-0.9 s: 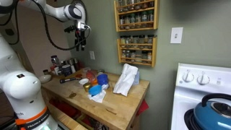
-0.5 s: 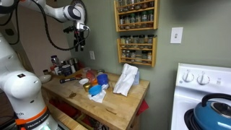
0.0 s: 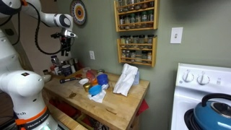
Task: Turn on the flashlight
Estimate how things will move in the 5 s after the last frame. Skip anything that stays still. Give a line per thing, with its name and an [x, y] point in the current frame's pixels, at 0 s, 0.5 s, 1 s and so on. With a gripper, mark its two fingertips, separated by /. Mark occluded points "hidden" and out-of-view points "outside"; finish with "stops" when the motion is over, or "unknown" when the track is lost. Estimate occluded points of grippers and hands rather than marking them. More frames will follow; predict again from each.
gripper: [67, 56]/[63, 56] [59, 64]/[59, 61] [58, 66]/[58, 64] [57, 71]/[57, 69] [59, 75]/[59, 75] [62, 78]/[62, 78] [64, 78]/[64, 78] stops

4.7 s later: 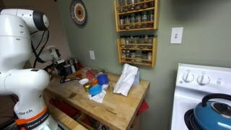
gripper: [65, 78]/[65, 78] [65, 78]/[65, 78] [65, 79]/[65, 78] [65, 79]/[65, 79] [65, 79]/[65, 79] [65, 81]/[65, 80] [65, 82]/[65, 82] [65, 81]/[66, 80] [63, 76]/[66, 73] [58, 71]/[60, 68] [55, 67]/[56, 64]

